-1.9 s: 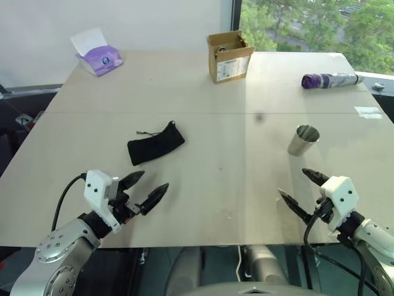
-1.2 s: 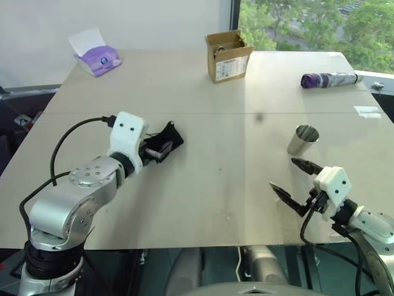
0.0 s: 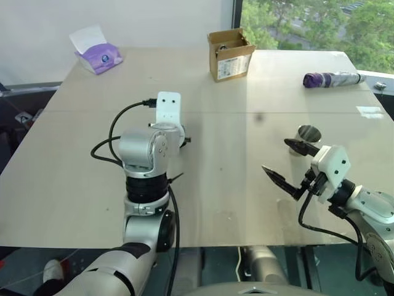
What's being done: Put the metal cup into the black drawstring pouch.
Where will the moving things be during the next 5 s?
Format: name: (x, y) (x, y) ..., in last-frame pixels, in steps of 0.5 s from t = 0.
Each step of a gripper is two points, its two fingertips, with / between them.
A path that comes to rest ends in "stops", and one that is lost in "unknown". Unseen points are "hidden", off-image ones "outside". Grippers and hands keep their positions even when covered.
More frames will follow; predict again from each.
black drawstring pouch: hidden (160, 140) (188, 128) (194, 127) (196, 127) (206, 126) (207, 124) (208, 122) (208, 118) (202, 109) (196, 104)
metal cup: (303, 140) (303, 140) (303, 140) (303, 140) (301, 140) (272, 135) (250, 135) (229, 134) (222, 131) (216, 122) (211, 116)
left gripper: (166, 135)/(172, 137) (167, 130)/(171, 133) (187, 122)/(188, 125) (194, 116)/(195, 119) (197, 117)/(198, 120) (205, 115)/(206, 118) (213, 117)/(214, 120) (220, 119)/(221, 122) (223, 120)/(224, 123) (221, 115)/(222, 118) (216, 108)/(217, 111)
right gripper: (262, 165)/(284, 140) (262, 168)/(284, 142) (261, 170)/(284, 146) (275, 152)/(298, 128) (290, 145)/(301, 134) (261, 139)/(272, 129) (239, 139)/(249, 129) (217, 139)/(226, 130) (210, 137)/(219, 128) (205, 130)/(215, 119) (201, 124)/(209, 113)

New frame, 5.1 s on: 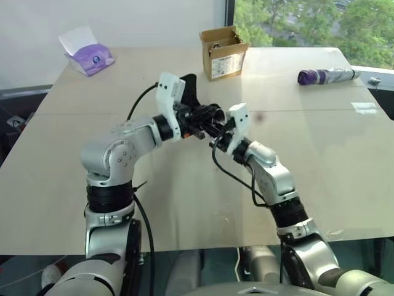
black drawstring pouch: (196, 103) (193, 110) (191, 111) (199, 127) (198, 131) (195, 135) (195, 136) (193, 129) (189, 126) (191, 130) (197, 133)
metal cup: (211, 115) (205, 121) (206, 121) (223, 127) (221, 130) (217, 134) (211, 135) (201, 132) (194, 130) (194, 132) (198, 131)
left gripper: (215, 107)/(216, 110) (213, 114)/(215, 118) (209, 114)/(210, 117) (205, 118)/(206, 121) (204, 122)/(205, 125) (203, 127)/(204, 130) (205, 129)/(206, 132) (203, 125)/(204, 128) (201, 123)/(202, 126) (201, 125)/(202, 128) (195, 116)/(196, 119)
right gripper: (201, 123)/(209, 112) (196, 127)/(206, 117) (198, 126)/(207, 117) (216, 129)/(223, 124) (213, 132)/(221, 126) (208, 135)/(216, 130) (205, 138)/(212, 131) (194, 136)/(203, 127) (188, 134)/(196, 125) (189, 138)/(200, 126) (203, 144)/(221, 119)

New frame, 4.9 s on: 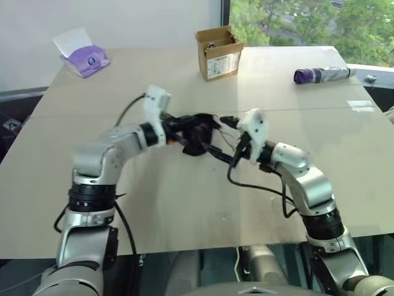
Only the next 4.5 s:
black drawstring pouch: (198, 134) (194, 128) (193, 125) (195, 126) (213, 133) (225, 137) (233, 139) (229, 145) (230, 142) (246, 148)
metal cup: (199, 132) (193, 128) (193, 126) (195, 127) (209, 131) hidden hidden hidden hidden (246, 148)
left gripper: (196, 117)/(198, 120) (187, 109)/(188, 112) (187, 105)/(188, 108) (188, 108)/(189, 111) (205, 109)/(210, 116) (236, 102)/(241, 113) (256, 102)/(260, 111) (247, 127)/(251, 133) (228, 125)/(236, 133) (180, 131)/(195, 141)
right gripper: (202, 145)/(220, 118) (211, 141)/(230, 121) (212, 125)/(220, 117) (230, 112)/(232, 109) (249, 104)/(250, 102) (250, 94)/(252, 91) (255, 89)/(257, 86) (303, 106)/(304, 103) (287, 135)/(293, 130) (288, 171)/(310, 153)

